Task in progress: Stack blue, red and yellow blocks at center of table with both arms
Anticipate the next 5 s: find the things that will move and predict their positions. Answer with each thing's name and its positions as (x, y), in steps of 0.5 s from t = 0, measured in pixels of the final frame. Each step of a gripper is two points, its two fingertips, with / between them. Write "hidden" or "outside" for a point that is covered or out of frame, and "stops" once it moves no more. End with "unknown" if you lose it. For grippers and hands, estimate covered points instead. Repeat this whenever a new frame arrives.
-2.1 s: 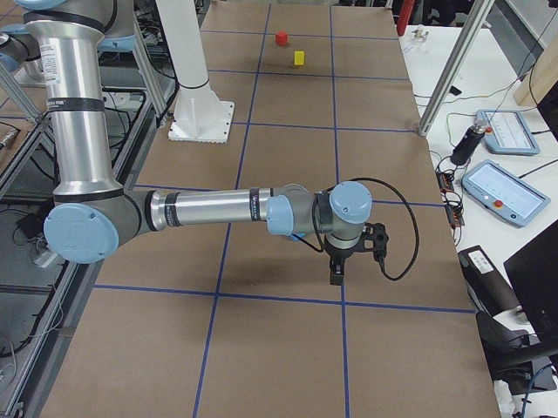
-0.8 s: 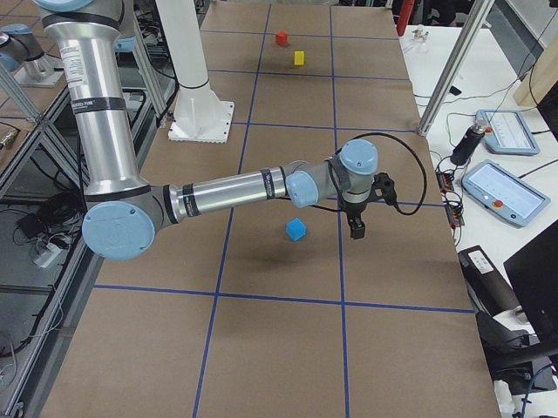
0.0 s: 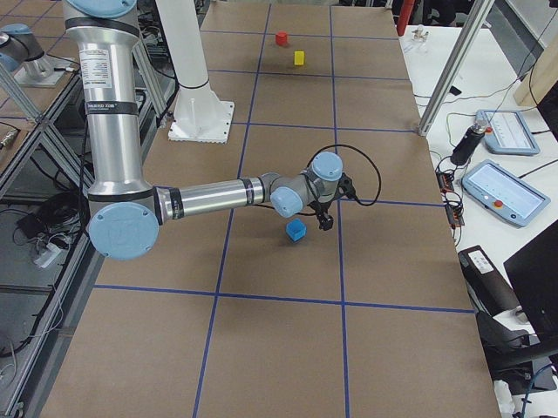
blue block: (296, 230) (296, 230) (296, 230) (304, 214) (321, 185) (333, 150) (329, 125) (321, 123) (314, 122) stops
robot's right gripper: (309, 206)/(321, 227) (298, 215)/(310, 235) (294, 216)/(305, 235) (295, 222)/(303, 234) (310, 204)/(316, 215) (336, 143)/(340, 153) (328, 117)/(329, 125) (319, 116)/(319, 123) (316, 117)/(316, 125) (316, 114)/(317, 126) (328, 102)/(328, 117)

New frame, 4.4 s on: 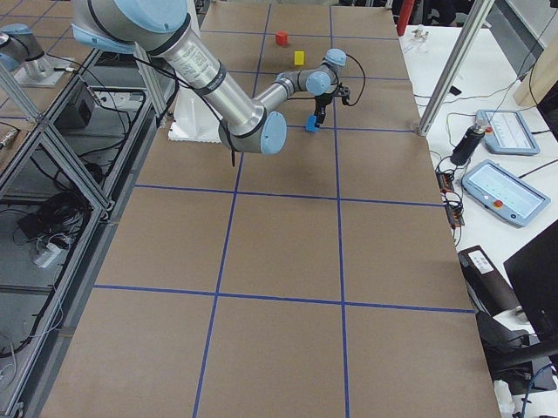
robot's left gripper: outside outside outside/(315, 4) (298, 12)/(296, 19) (289, 26)/(283, 33) (285, 29)/(276, 34) (285, 29)/(276, 35) (285, 30)/(277, 36) (285, 32)/(277, 37) (284, 34)/(279, 37) (288, 32)/(283, 36)
robot's right gripper: (316, 116)/(316, 126) (324, 105)/(324, 119) (344, 100)/(344, 115) (354, 120)/(356, 137) (357, 135)/(360, 153) (356, 139)/(359, 157) stops

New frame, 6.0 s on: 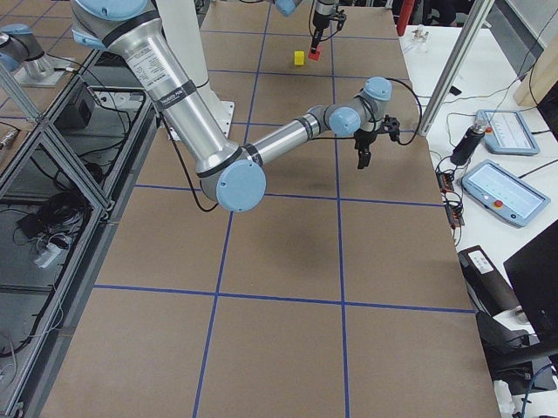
red block: (314, 54) (318, 82) (319, 102) (315, 108) (313, 112) stops
robot's left gripper: (314, 49)/(312, 55) (317, 83)/(315, 89) (318, 98)/(316, 104) (313, 103)/(311, 109) (313, 106)/(311, 113) (315, 109)/(312, 116) (315, 110)/(312, 116) (315, 110)/(312, 116) (314, 110)/(311, 118) (314, 108)/(310, 120) (316, 97)/(314, 108)
robot's right gripper: (357, 150)/(361, 168) (368, 176)/(373, 196) (367, 198)/(373, 220) stops

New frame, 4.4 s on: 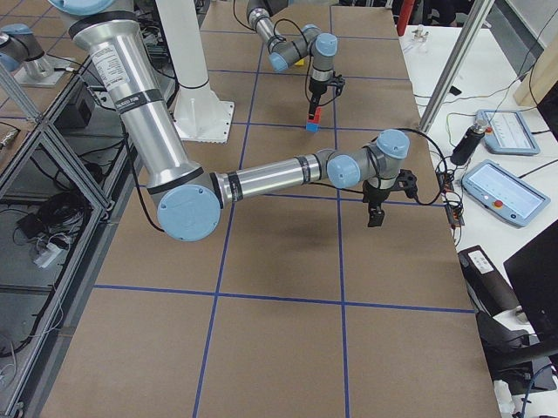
robot's left gripper: (314, 108)/(310, 120) (315, 103)/(312, 114) (310, 67)/(309, 77) (298, 44)/(296, 55) (292, 40)/(291, 49) (295, 47)/(295, 57) (298, 48)/(296, 58) (299, 48)/(297, 58) (301, 51)/(299, 62) stops

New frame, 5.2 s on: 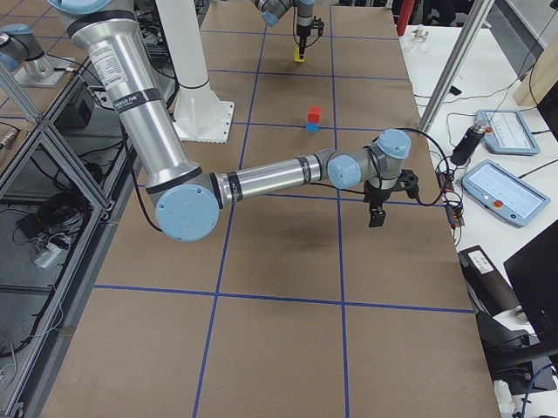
yellow block: (299, 55) (309, 56) (319, 58) (323, 78) (322, 88) (320, 95) (318, 102) (317, 103) stops
robot's left gripper: (302, 53)/(301, 59) (309, 42)/(309, 48) (323, 59)/(322, 65) (328, 78)/(326, 85) (323, 93)/(321, 100) (320, 98)/(319, 105) (321, 101)/(319, 108) (319, 102)/(318, 109) (319, 103)/(317, 110) (319, 100)/(317, 112) (322, 96)/(320, 108)

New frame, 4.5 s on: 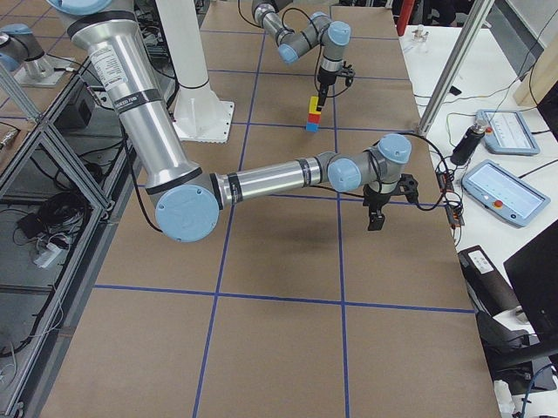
robot's left gripper: (319, 100)/(317, 112) (322, 95)/(320, 107) (320, 62)/(317, 72) (328, 21)/(323, 31) outside outside outside outside outside stops
robot's right gripper: (366, 206)/(371, 229) (366, 206)/(372, 229) (370, 212)/(377, 234) (365, 231)/(372, 254) (356, 246)/(361, 274) (334, 261)/(336, 291) (315, 263)/(315, 293) (308, 267)/(307, 298) (305, 270)/(304, 301) (304, 272)/(302, 303) (308, 268)/(306, 300)

